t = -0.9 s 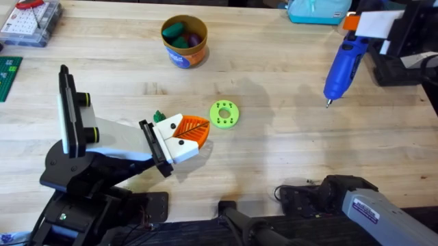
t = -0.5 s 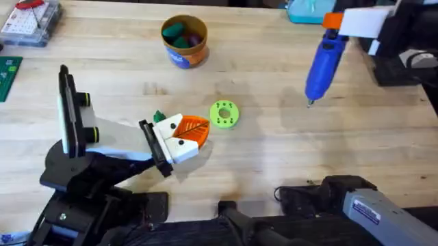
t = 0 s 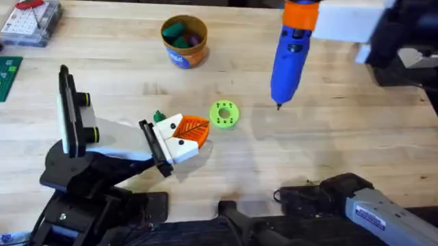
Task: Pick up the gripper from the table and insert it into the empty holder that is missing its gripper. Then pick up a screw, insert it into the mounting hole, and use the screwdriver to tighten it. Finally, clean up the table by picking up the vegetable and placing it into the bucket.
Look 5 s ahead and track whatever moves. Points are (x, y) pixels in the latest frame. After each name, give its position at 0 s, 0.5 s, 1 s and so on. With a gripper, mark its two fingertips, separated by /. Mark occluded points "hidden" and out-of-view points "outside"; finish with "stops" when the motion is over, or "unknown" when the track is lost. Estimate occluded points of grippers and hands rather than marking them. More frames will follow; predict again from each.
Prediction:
blue electric screwdriver: (296, 37) (291, 52) (222, 48) (172, 48) (157, 53) (155, 55) (154, 58) (152, 55) (152, 54) (154, 54) (156, 54)
right gripper: (284, 12)/(287, 2) (273, 49)/(277, 38) (202, 50)/(205, 38) (150, 54)/(154, 42) (136, 59)/(140, 49) (135, 61)/(138, 51) (133, 63)/(137, 53) (130, 60)/(134, 50) (130, 59)/(134, 49) (133, 59)/(137, 49) (135, 58)/(139, 49)

